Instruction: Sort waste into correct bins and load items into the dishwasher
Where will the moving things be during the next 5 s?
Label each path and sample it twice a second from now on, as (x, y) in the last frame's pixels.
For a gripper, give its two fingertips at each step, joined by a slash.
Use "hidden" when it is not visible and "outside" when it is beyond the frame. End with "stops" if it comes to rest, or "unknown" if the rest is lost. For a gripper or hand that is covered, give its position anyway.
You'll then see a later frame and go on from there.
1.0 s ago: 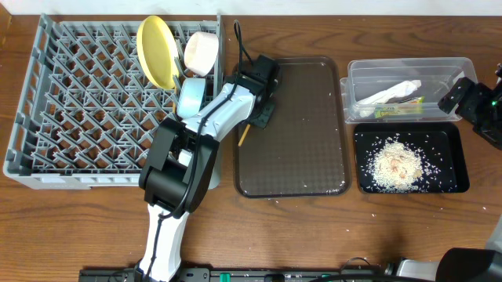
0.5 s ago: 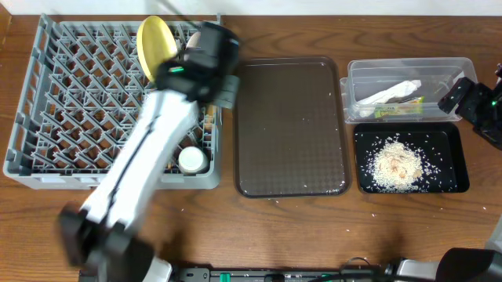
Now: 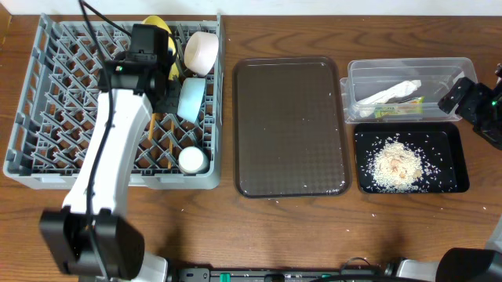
wooden chopstick: (156, 99) (165, 115) (169, 124) stops
robot's left gripper: (155, 100)/(157, 100) (150, 110)/(167, 113) (140, 106)/(160, 107) (131, 128)/(170, 120) (116, 164)/(161, 151) (95, 154)/(143, 142) (67, 148)/(117, 133) (101, 157)/(142, 146) (114, 165)/(152, 155) (118, 167)/(155, 157) (118, 167)/(155, 157)

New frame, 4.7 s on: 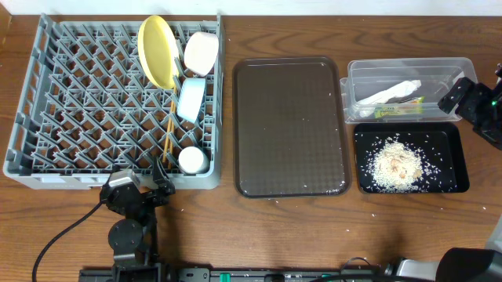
robot's right gripper: (441, 103)/(479, 129) (441, 103)/(479, 129) (441, 103)/(479, 130) (404, 82)/(451, 88) (377, 136)/(425, 134) (371, 156)/(415, 154) (368, 161)/(411, 159) stops

